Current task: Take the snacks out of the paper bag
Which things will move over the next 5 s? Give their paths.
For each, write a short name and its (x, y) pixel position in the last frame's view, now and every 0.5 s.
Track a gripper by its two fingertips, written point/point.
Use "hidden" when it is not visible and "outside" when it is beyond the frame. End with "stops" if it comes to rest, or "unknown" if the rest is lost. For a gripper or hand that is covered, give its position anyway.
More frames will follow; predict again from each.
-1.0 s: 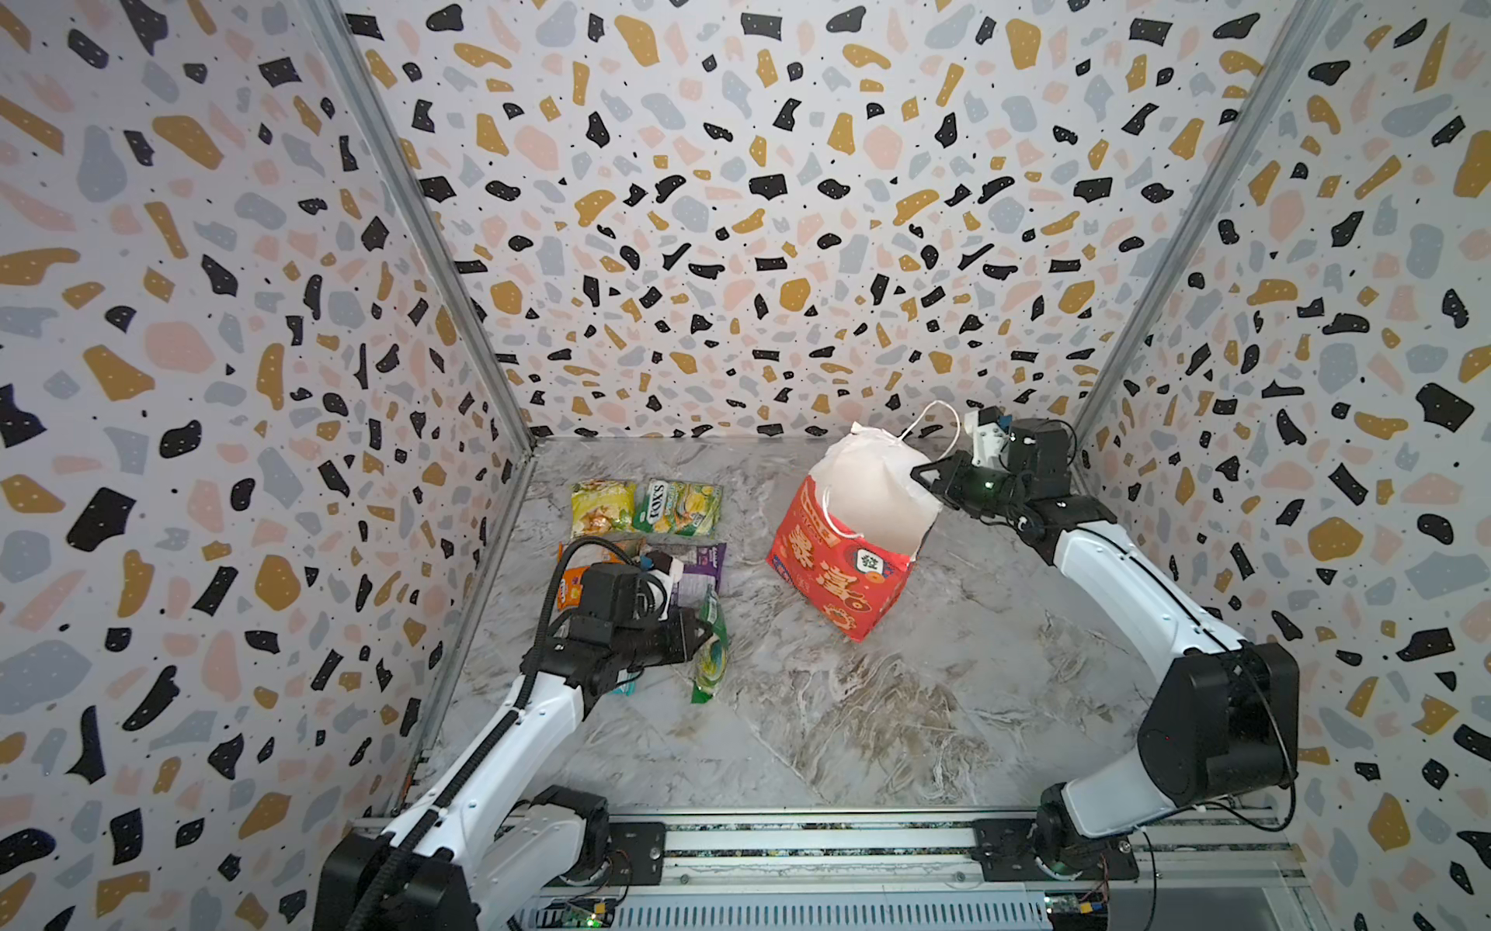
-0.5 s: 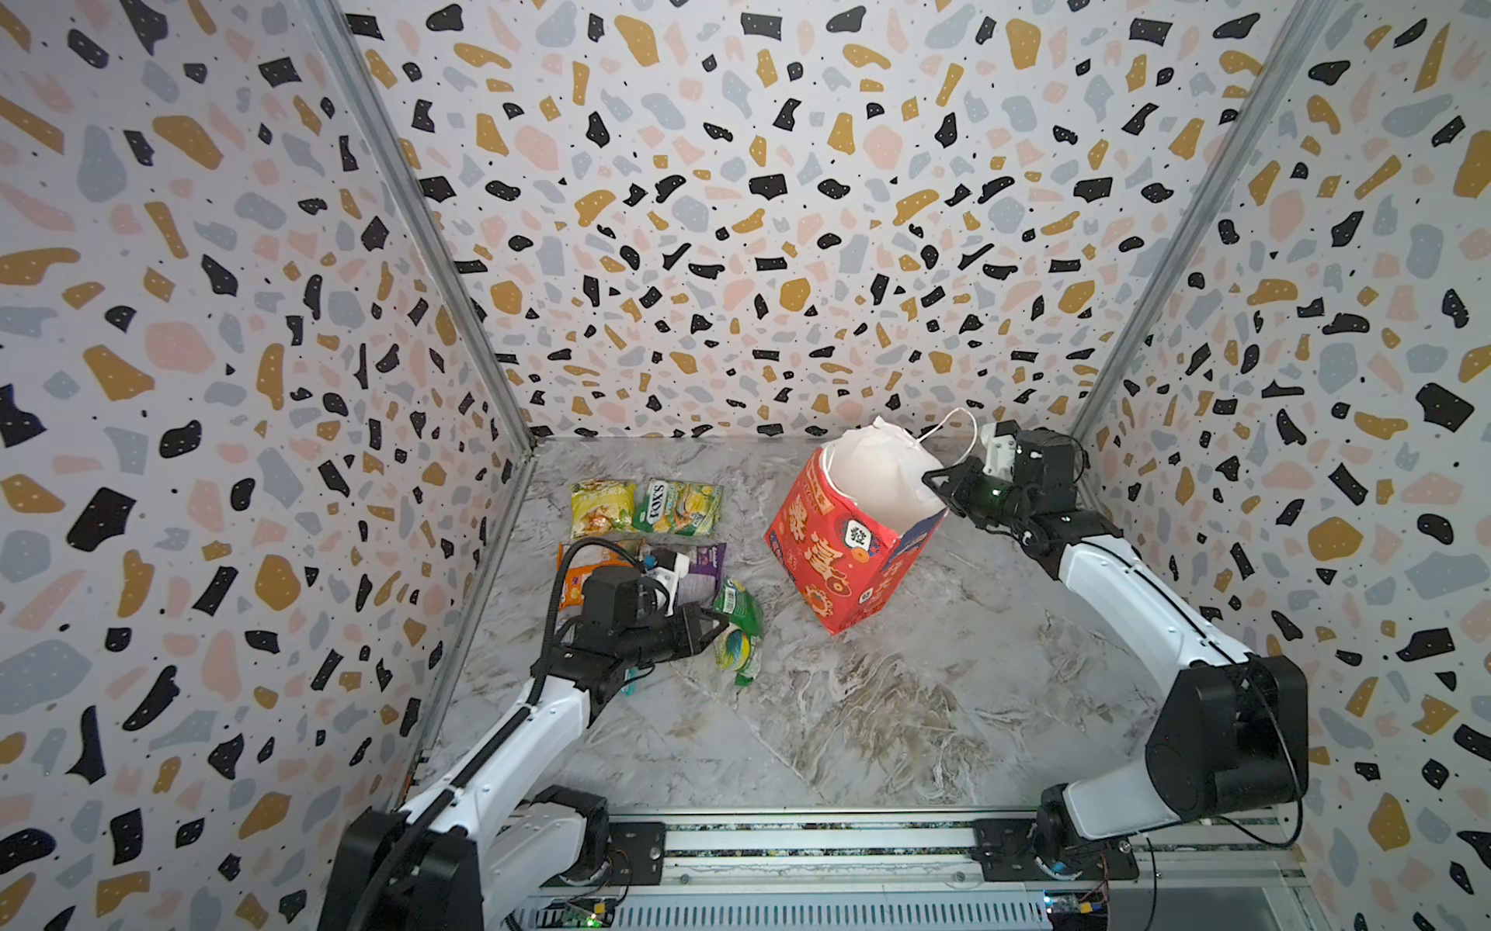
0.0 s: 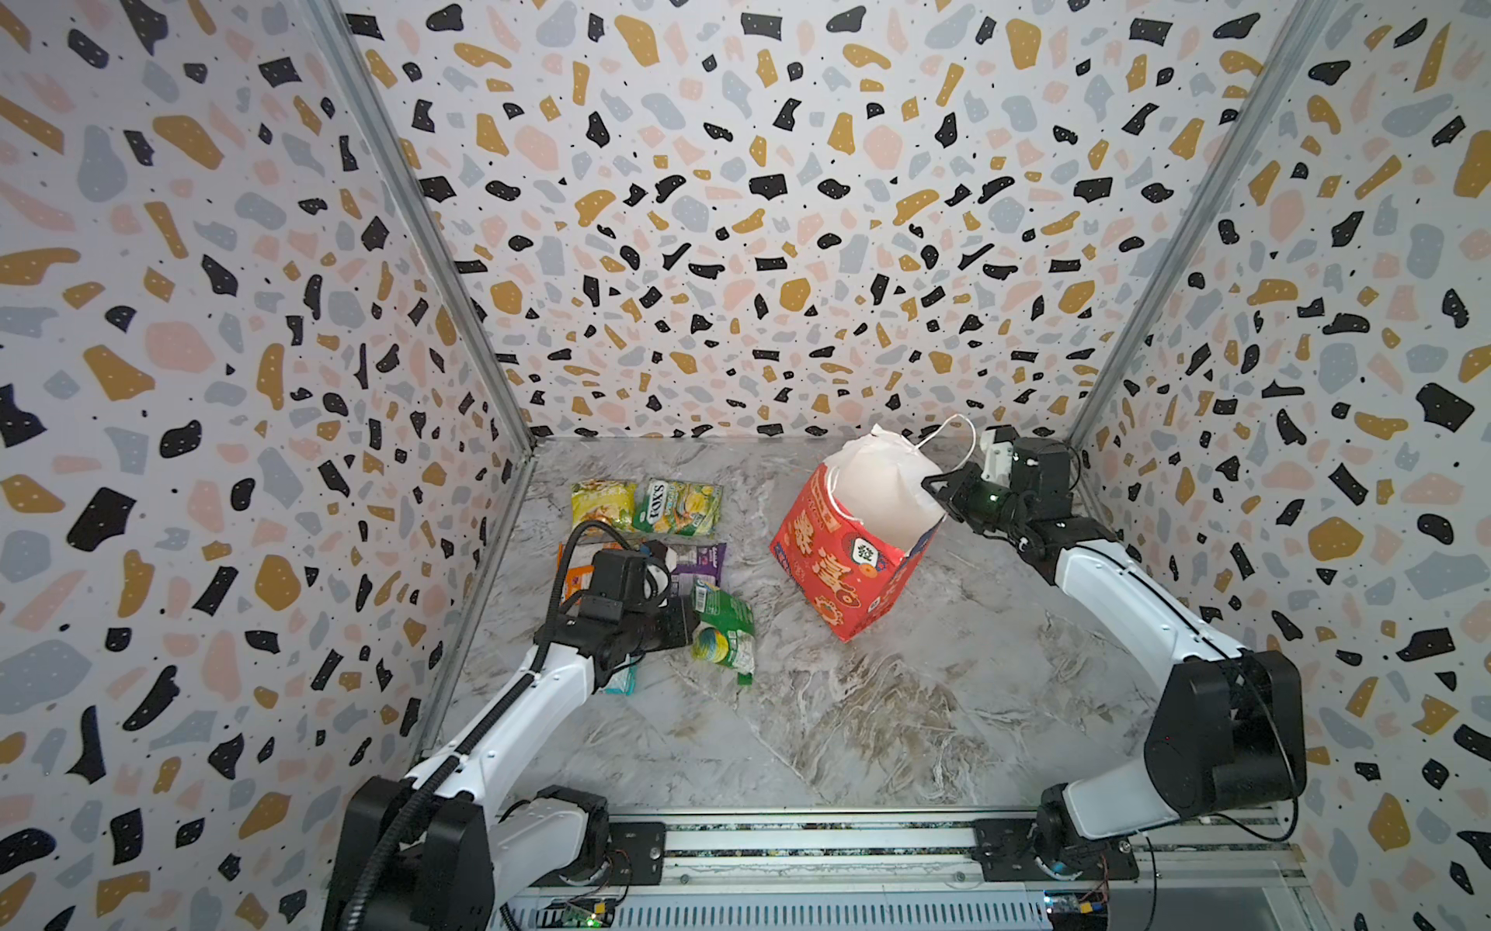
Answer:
green snack packet: (722, 633) (719, 636) (717, 644) (718, 649) (720, 649) (702, 651) (692, 652) stops
left gripper: (701, 614)/(699, 626) (702, 617)/(696, 633) (732, 618)/(724, 633) (763, 623)/(752, 637) (764, 649)/(752, 660) (745, 666)/(732, 676) (716, 573)/(709, 595) (591, 554)/(658, 536) (564, 589)/(630, 573) stops
right gripper: (923, 479)/(925, 486) (921, 485)/(923, 492) (922, 487)/(924, 494) (930, 484)/(931, 491) (929, 478)/(930, 485) (919, 477)/(922, 484) (906, 454)/(917, 479) (961, 459)/(962, 504) (999, 536)/(984, 577) (1006, 556)/(987, 595) (989, 566)/(977, 607)

